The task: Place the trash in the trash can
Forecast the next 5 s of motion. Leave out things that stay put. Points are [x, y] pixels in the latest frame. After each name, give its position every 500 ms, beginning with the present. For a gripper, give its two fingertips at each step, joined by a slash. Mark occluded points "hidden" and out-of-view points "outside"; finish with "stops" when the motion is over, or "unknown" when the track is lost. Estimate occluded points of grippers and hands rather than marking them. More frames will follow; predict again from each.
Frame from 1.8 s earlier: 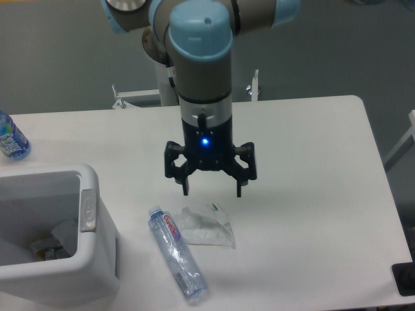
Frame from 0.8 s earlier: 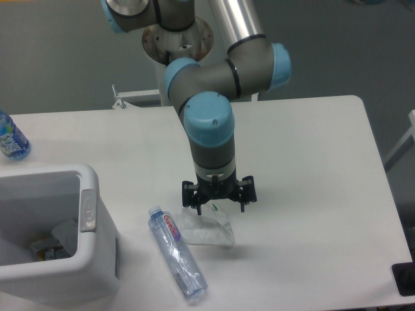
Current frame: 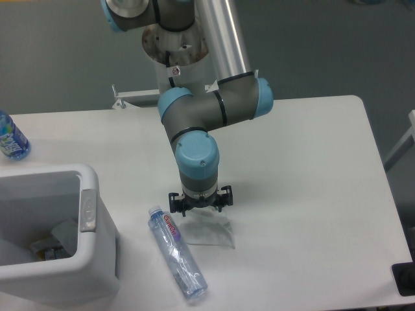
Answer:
crumpled white plastic wrapper: [207, 227] [208, 229] [209, 232] [210, 236] [167, 238] [49, 213] [9, 204] [37, 226] [53, 238] stops
gripper: [221, 209]/[187, 214] [213, 210]/[196, 213] [212, 211]/[212, 211] [249, 197]/[249, 197] [193, 213]/[193, 213] [87, 190]/[87, 190] [66, 186]/[14, 163] [84, 190]/[30, 169] [190, 224]/[136, 222] [241, 267]/[196, 276] [240, 284]/[200, 292]

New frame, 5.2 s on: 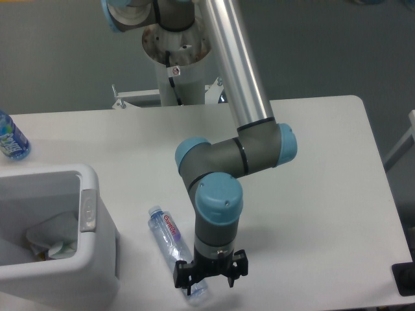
clear plastic bottle with red label: [178, 255] [178, 255] [178, 254] [182, 253] [188, 253] [195, 253] [221, 260] [206, 260] [125, 248] [26, 231] [46, 231]
gripper: [233, 284]/[194, 291] [219, 285]/[182, 292] [215, 282]/[179, 289] [210, 280]/[185, 285] [209, 280]/[186, 284] [215, 284]/[195, 288] [242, 284]/[219, 290] [268, 285]/[237, 293] [147, 261]/[105, 261] [15, 251]/outside [42, 246]/outside

